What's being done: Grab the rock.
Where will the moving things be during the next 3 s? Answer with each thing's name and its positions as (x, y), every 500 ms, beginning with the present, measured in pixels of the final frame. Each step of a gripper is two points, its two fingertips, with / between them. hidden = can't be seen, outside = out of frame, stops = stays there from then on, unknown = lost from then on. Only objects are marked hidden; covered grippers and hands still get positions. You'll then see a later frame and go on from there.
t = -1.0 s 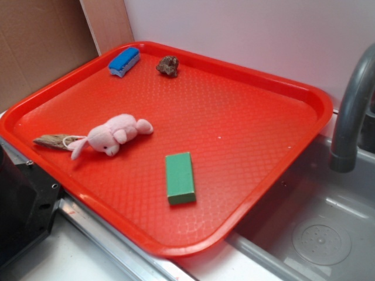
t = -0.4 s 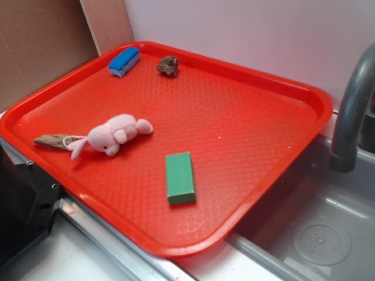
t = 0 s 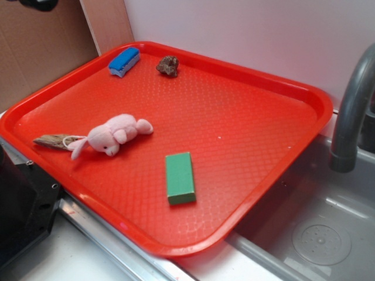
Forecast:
robot's right gripper: (20, 0)/(49, 8) (27, 0)/(55, 8) (101, 35)/(128, 46) (136, 58)/(161, 72) (146, 57)/(171, 69) (160, 67)/(184, 78) (151, 65)/(173, 74)

